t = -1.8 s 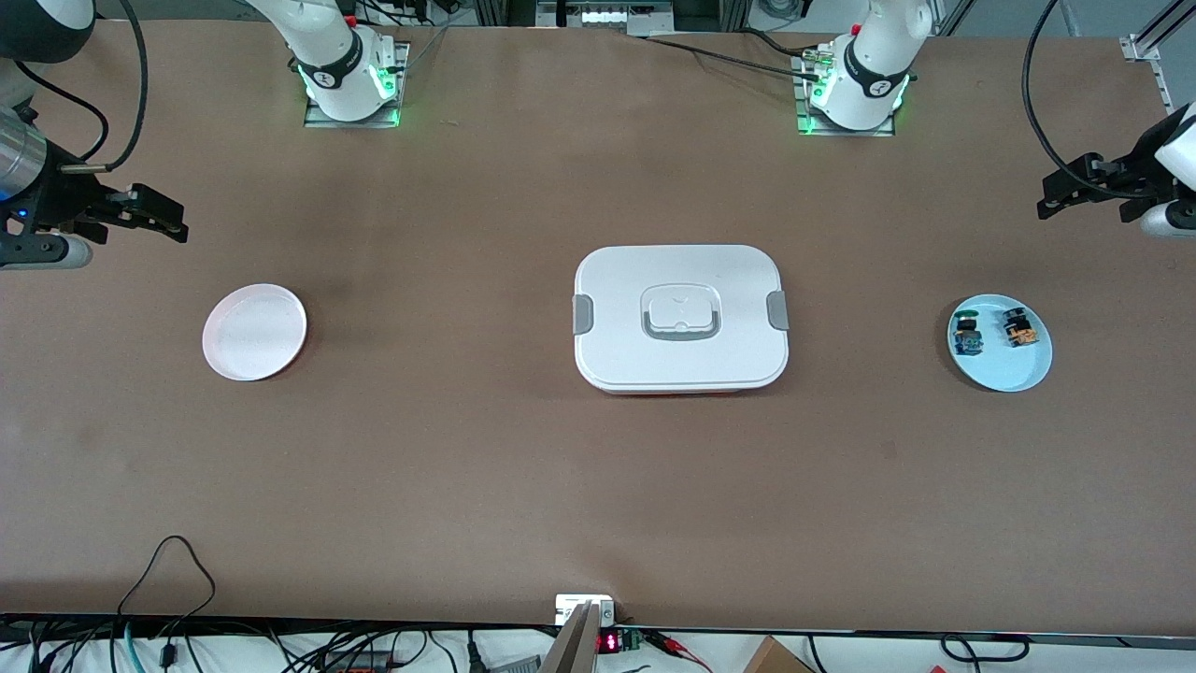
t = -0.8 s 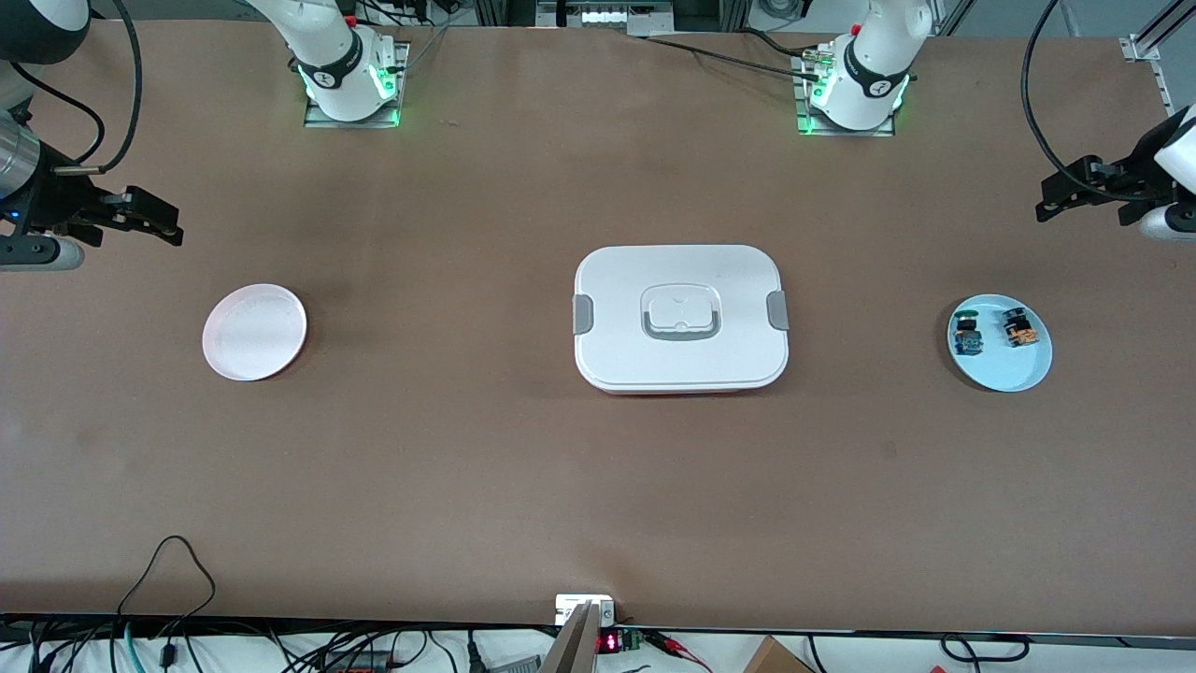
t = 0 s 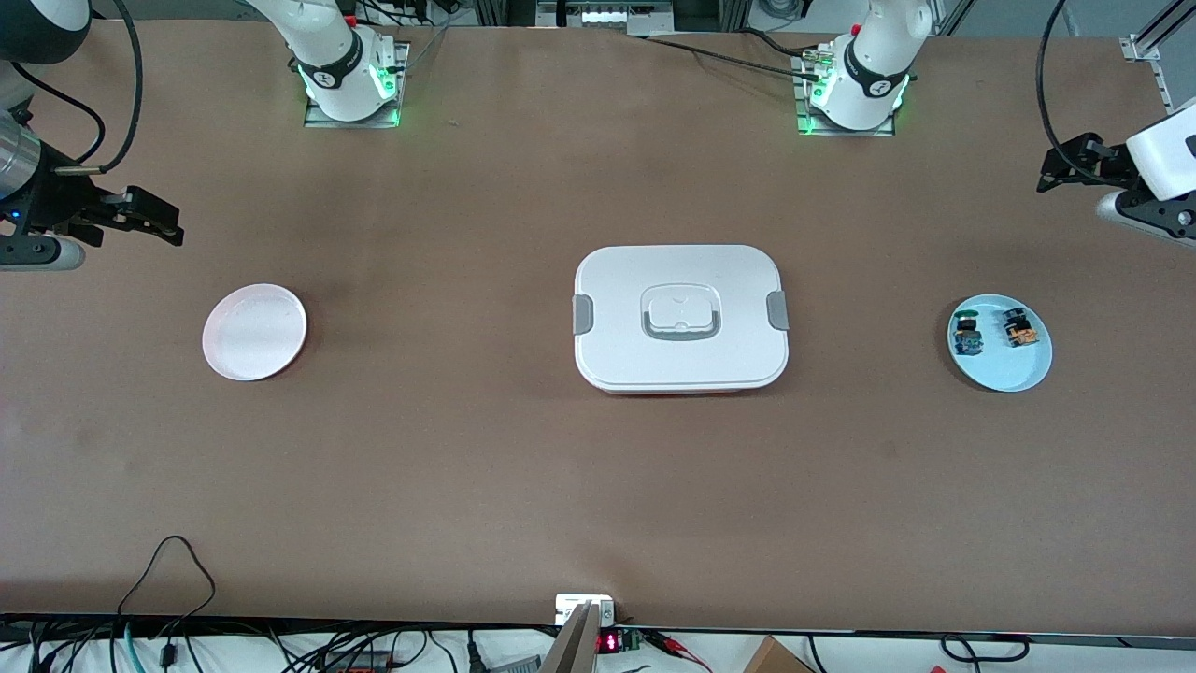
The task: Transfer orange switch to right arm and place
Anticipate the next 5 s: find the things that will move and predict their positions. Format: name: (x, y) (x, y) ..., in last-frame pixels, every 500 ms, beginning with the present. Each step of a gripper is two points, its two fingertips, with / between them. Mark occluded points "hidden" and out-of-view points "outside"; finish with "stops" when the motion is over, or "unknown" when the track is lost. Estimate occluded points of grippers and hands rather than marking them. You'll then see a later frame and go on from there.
robot's left gripper: (1044, 186)/(1113, 209) (1070, 183)/(1122, 227) (1071, 211)/(1094, 266) (1054, 258)/(1068, 309) (1035, 296)/(1049, 344) (1027, 302)/(1040, 348) (1022, 302)/(1033, 348) stops

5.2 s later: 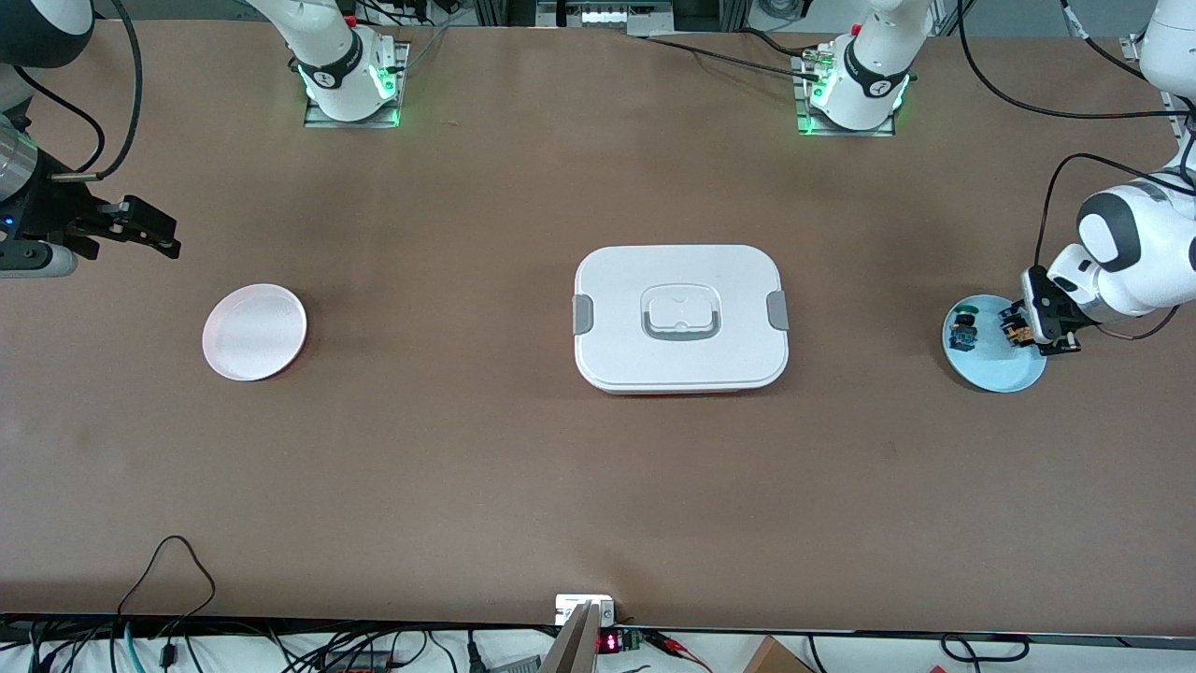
orange switch: (1017, 327) (1018, 331) (1019, 329) (957, 316) (852, 303) (738, 283) (587, 250) (479, 207) (458, 188) stops
robot's left gripper: (1017, 309)/(1026, 344) (1020, 313)/(1026, 350) (1021, 308)/(1025, 346) (971, 292)/(968, 334) (850, 282)/(839, 327) (746, 253)/(727, 300) (587, 232)/(575, 288) (467, 164)/(461, 222) (456, 155)/(450, 212) (458, 160)/(453, 218) (460, 164)/(455, 221)
robot's right gripper: (95, 253)/(170, 252) (95, 253)/(170, 252) (96, 253)/(170, 252) (94, 253)/(168, 253) (90, 253)/(164, 254) (92, 253)/(166, 254) (107, 254)/(175, 253) (139, 256)/(197, 251) (252, 245)/(277, 232) (306, 263)/(299, 255) (352, 248)/(333, 249)

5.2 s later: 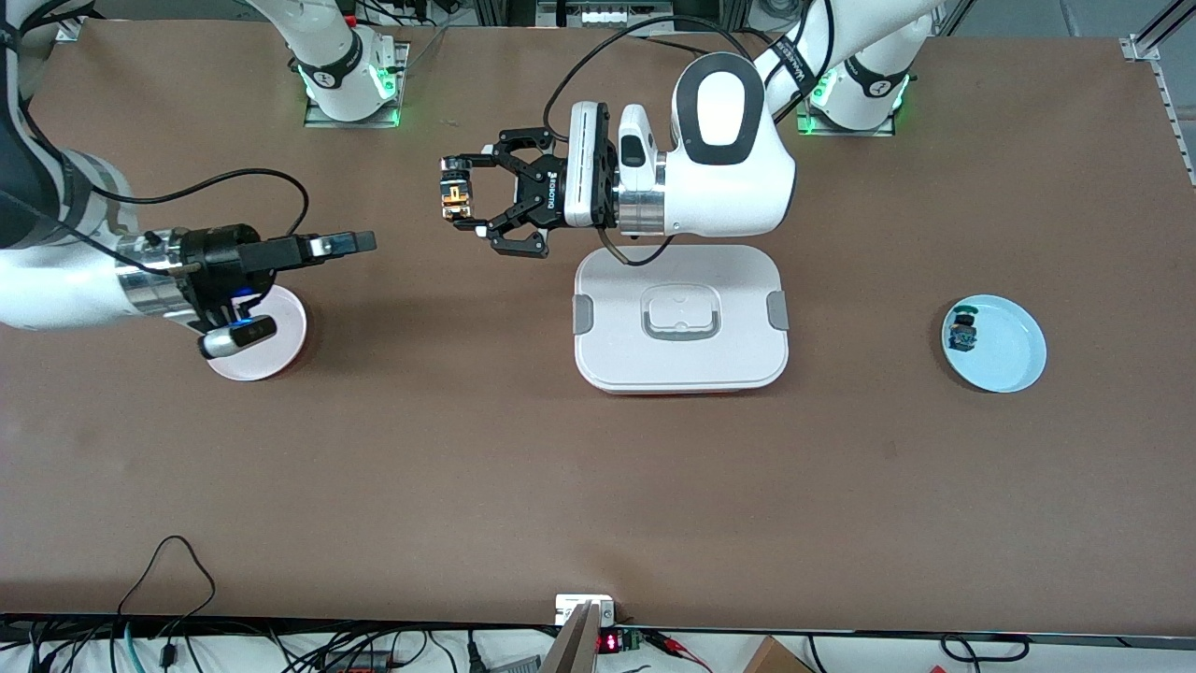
orange switch: (456, 191) (458, 194) (458, 194) (458, 194) (458, 194) (458, 194) (458, 194) (457, 192) (456, 191) (431, 207) (397, 228)
robot's left gripper: (460, 164)/(455, 221) (462, 169)/(456, 225) (462, 170)/(456, 225) (463, 171)/(457, 226) (463, 171)/(457, 226) (463, 171)/(457, 226) (462, 170)/(456, 226) (462, 170)/(456, 225) (470, 167)/(464, 240) (521, 200)/(515, 276) (672, 273)/(665, 345)
robot's right gripper: (373, 239)/(356, 241) (416, 229)/(401, 233) (447, 222)/(435, 228) (453, 193)/(442, 193) (457, 206)/(446, 206) (464, 198)/(455, 196) (473, 190)/(469, 188) (473, 189)/(469, 187) (472, 187)/(468, 185) (467, 191)/(462, 189) (410, 229)/(403, 229)

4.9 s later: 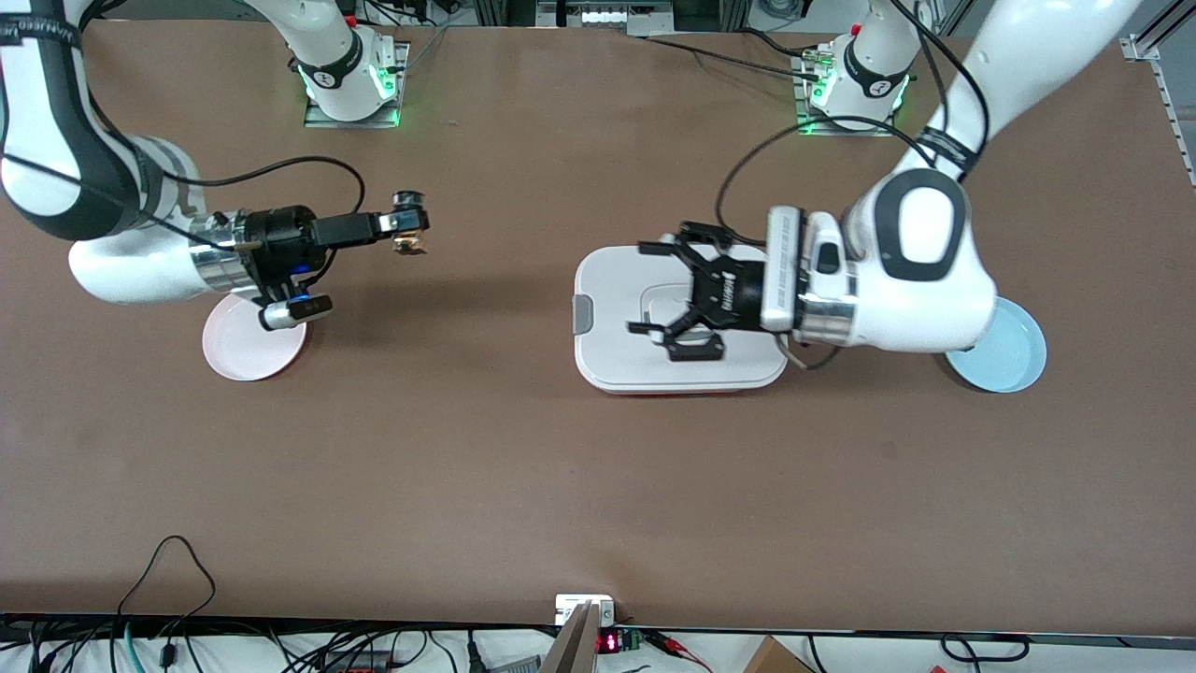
orange switch: (407, 222) (367, 242) (331, 250) (276, 258) (258, 266) (240, 274) (225, 280) (226, 281) (227, 287) (231, 297) (234, 307)
robot's left gripper: (634, 250)/(625, 323) (777, 313)/(774, 381) (930, 369)/(942, 434) (1051, 387)/(1073, 452) (1142, 386)/(1192, 458) (1185, 326)/outside (1101, 277)/(1184, 294) (1065, 245)/(1148, 250) (1043, 213)/(1130, 218) (1024, 198)/(1105, 199) (1002, 208)/(1079, 209)
robot's right gripper: (427, 217)/(420, 217) (379, 240)/(381, 237) (333, 250)/(346, 247) (269, 260)/(289, 256) (215, 276)/(238, 269) (209, 291)/(230, 279) (214, 296)/(233, 282) (215, 297)/(234, 282) (213, 308)/(229, 289) (213, 316)/(221, 295) (218, 324)/(223, 303)

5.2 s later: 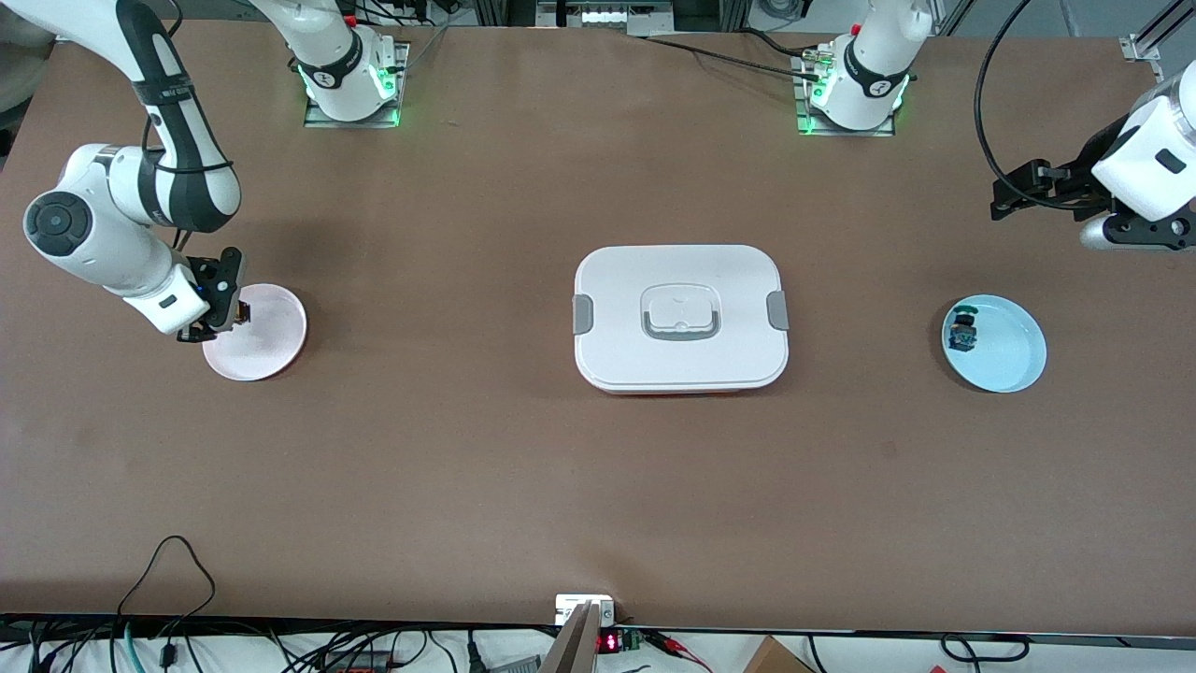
orange switch: (235, 310) (247, 316) (254, 321) stops
robot's right gripper: (222, 328)/(227, 307) (238, 331)/(242, 311) (247, 338)/(251, 318) (239, 344)/(247, 311) (205, 345)/(224, 297) (185, 344)/(222, 296) (198, 315)/(247, 286) (223, 284)/(279, 272) (147, 282)/(216, 272) (111, 245)/(180, 252) (68, 253)/(142, 260)

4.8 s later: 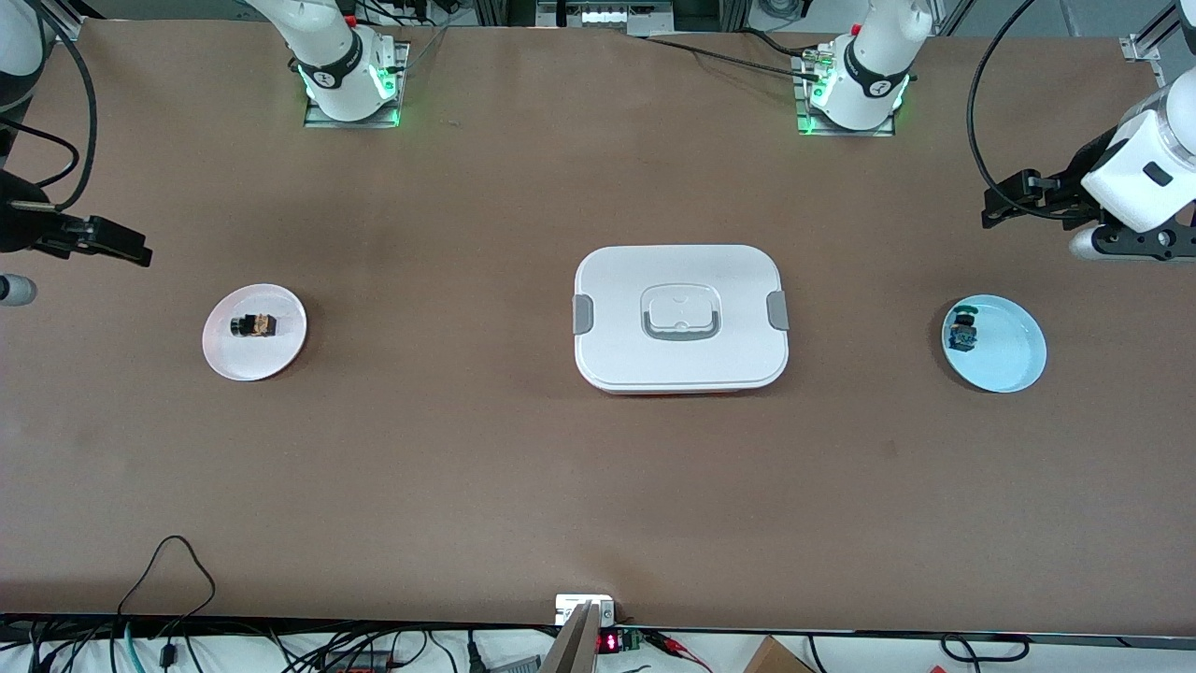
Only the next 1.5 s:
robot's right gripper: (70, 251)/(143, 258) (73, 249)/(147, 255) (90, 260)/(160, 266) (75, 226)/(147, 230)

